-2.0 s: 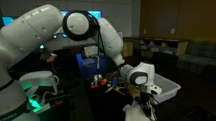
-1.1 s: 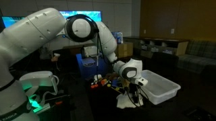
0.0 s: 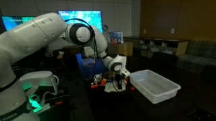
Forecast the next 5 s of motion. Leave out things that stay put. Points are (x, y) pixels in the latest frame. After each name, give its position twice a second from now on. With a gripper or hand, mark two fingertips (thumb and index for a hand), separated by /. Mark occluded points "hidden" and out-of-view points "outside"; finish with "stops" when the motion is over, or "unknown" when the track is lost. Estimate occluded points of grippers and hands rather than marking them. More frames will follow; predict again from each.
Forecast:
white cloth: (115, 86) (110, 82) (108, 80) (114, 75) (120, 70) (125, 79) (131, 97) (134, 106) (135, 108) (133, 105) (129, 100)
round orange toy: (103, 82) (100, 81) (98, 81) (99, 81) stops
yellow pencil: (105, 85) (102, 84) (101, 83) (102, 83) stops
brown plush toy: (110, 74) (108, 72) (108, 70) stops
human hand: (60, 54)/(63, 55) (59, 51)/(62, 52) (58, 46)/(61, 47) (54, 41)/(58, 42) (51, 39)/(54, 40) (48, 46)/(51, 47) (50, 52)/(53, 53) (50, 54)/(54, 55) (51, 55)/(55, 56) (53, 55)/(56, 56) (55, 55)/(58, 56)
gripper: (119, 88)/(119, 87) (114, 83)/(114, 82) (111, 79)/(111, 78) (119, 73)/(119, 72) (123, 66)/(122, 66) (128, 75)/(127, 74) (135, 95)/(134, 94) (138, 103)/(137, 102) (140, 105)/(140, 104) (138, 103)/(137, 102) (132, 99)/(132, 98)

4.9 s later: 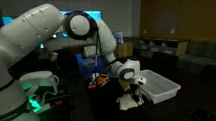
white cloth: (130, 102) (126, 97) (123, 94) (119, 89) (113, 85) (112, 80) (112, 72) (115, 65) (126, 63) (140, 67) (149, 74)
human hand: (54, 55)/(57, 56) (56, 55)/(60, 56) (57, 54)/(61, 55) (59, 52)/(62, 53) (61, 50)/(64, 51) (59, 44)/(62, 45) (55, 37)/(58, 38) (56, 34)/(60, 35) (62, 37)/(66, 38) (68, 41)/(71, 43) (70, 44)/(74, 45)
gripper: (134, 100)/(133, 99) (130, 96)/(129, 95) (127, 92)/(126, 92) (123, 89)/(122, 88) (116, 83)/(116, 83) (115, 77)/(115, 77) (115, 70)/(114, 69) (117, 62)/(116, 62) (128, 61)/(127, 61) (143, 64)/(142, 63) (152, 69)/(151, 69)

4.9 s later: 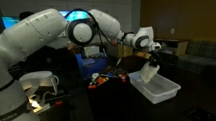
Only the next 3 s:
white cloth: (148, 72) (150, 79) (152, 85) stops
human hand: (70, 44)/(74, 45) outside outside outside outside (15, 31)/(19, 33) (12, 32)/(17, 33)
gripper: (150, 68)/(149, 67) (158, 72)/(153, 70) (166, 67)/(155, 65) (167, 60)/(153, 57) (160, 57)/(146, 52) (151, 64)/(137, 56) (157, 82)/(137, 71)

